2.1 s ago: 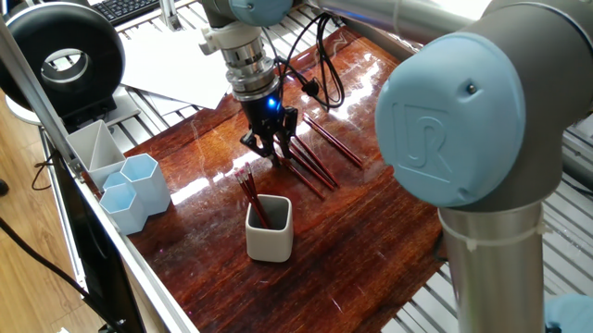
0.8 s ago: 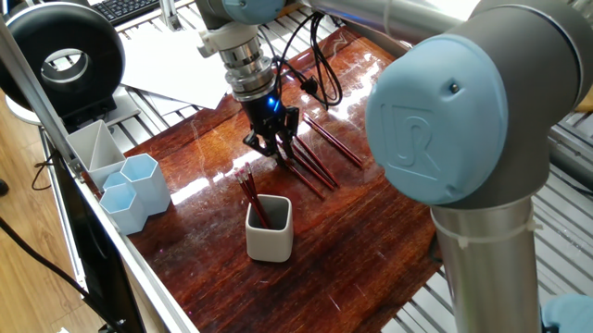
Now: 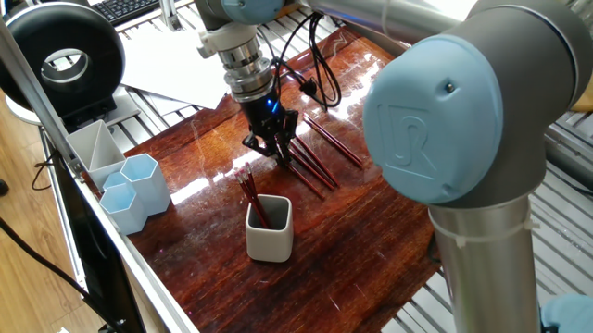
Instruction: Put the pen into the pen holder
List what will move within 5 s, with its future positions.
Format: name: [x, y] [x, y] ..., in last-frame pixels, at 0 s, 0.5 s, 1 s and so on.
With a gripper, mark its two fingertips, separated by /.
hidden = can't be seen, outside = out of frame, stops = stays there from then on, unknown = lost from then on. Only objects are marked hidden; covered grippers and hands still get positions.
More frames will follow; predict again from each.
red pencil with eraser: [294, 173] [295, 171] [299, 166] [300, 161] [289, 154] [286, 148] [281, 146] [274, 144] [268, 143] [262, 139] [256, 137]
gripper: [281, 165]/[288, 160] [285, 162]/[285, 162] [289, 156]/[289, 156] [286, 153]/[287, 153] [275, 144]/[276, 144] [277, 135]/[278, 135] [262, 131]/[262, 131] [264, 133]/[264, 133] [253, 132]/[253, 132] [250, 128]/[250, 127] [247, 125]/[247, 124]

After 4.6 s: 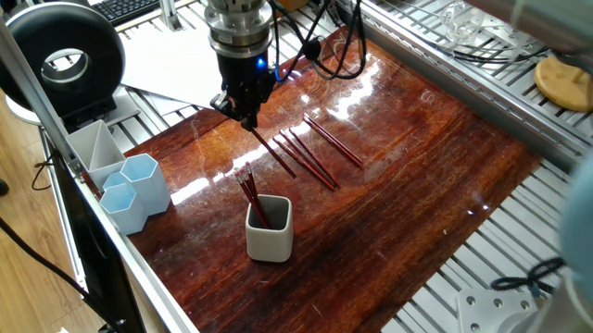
red pencil with eraser: [260, 138] [255, 136] [241, 126] [239, 113] [232, 96] [238, 105] [264, 125] [279, 132] [270, 129] [249, 125] [239, 129]
gripper: [250, 127]/[250, 126] [244, 124]/[244, 124] [228, 114]/[228, 114] [228, 97]/[229, 97] [219, 81]/[220, 81] [232, 95]/[232, 94] [259, 115]/[259, 114] [267, 118]/[268, 118] [260, 114]/[260, 114] [235, 110]/[236, 109] [230, 117]/[231, 117]

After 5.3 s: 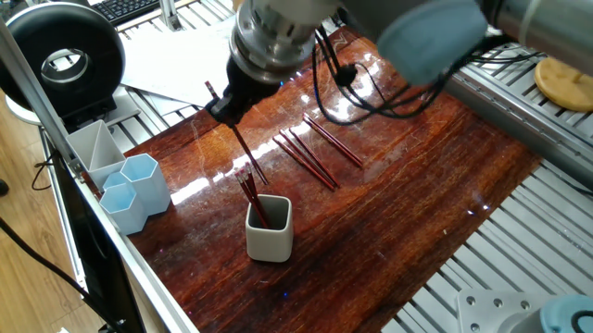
red pencil with eraser: [237, 133] [241, 145] [246, 153] [252, 161] [257, 163] [257, 183] [260, 194] [265, 189] stops
gripper: [230, 122]/[231, 121] [234, 133]/[234, 132] [241, 142]/[242, 141] [247, 148]/[247, 148] [247, 153]/[258, 147] [240, 162]/[263, 150] [247, 164]/[268, 152] [253, 158]/[272, 144] [254, 139]/[270, 124] [255, 137]/[272, 121] [260, 143]/[277, 127]

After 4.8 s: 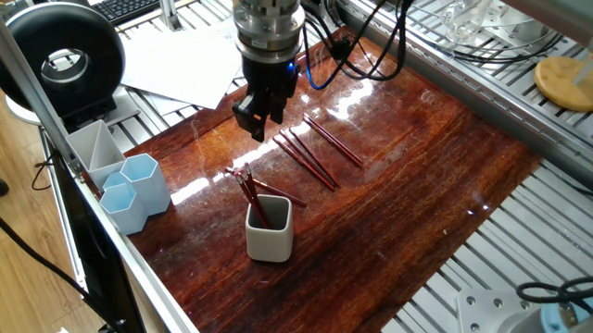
gripper: [258, 139]/[277, 122] [259, 153]/[275, 138] [264, 161]/[278, 147] [268, 165]/[283, 150] [267, 175]/[280, 160] [265, 187]/[278, 173] [268, 180]/[282, 164] [263, 181]/[277, 165] [261, 183]/[274, 167] [256, 187]/[268, 172] [255, 189]/[265, 177]

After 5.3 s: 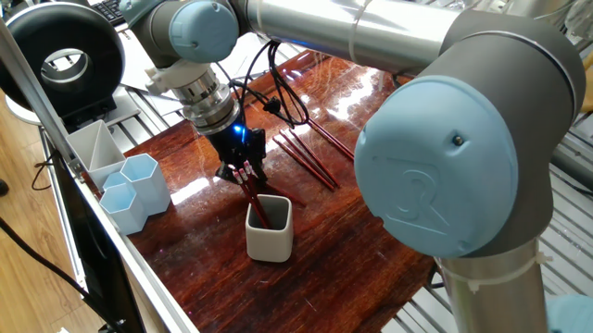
red pencil with eraser: [266, 185] [262, 184] [268, 178] [277, 173] [271, 168] [269, 163] [264, 163] [255, 160] [252, 149] [250, 139] [226, 122]
gripper: [255, 189]/[260, 183] [257, 184]/[257, 184] [261, 174]/[261, 174] [271, 166]/[272, 166] [256, 161]/[256, 161] [260, 155]/[261, 155] [257, 156]/[257, 155] [248, 155]/[248, 155] [247, 151]/[248, 150] [244, 132]/[244, 132] [212, 113]/[212, 112]

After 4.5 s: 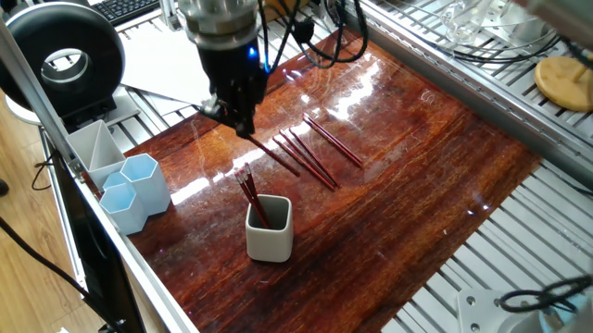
red pencil with eraser: [250, 139] [226, 122] [214, 114] [219, 121] [221, 121] [222, 116] [230, 115] [231, 111] [230, 107] stops
gripper: [247, 135]/[247, 134] [213, 114]/[214, 114] [208, 110]/[208, 110] [217, 117]/[218, 117] [222, 121]/[223, 121] [223, 114]/[224, 114] [229, 113]/[229, 112] [233, 110]/[233, 110] [229, 106]/[230, 106] stops

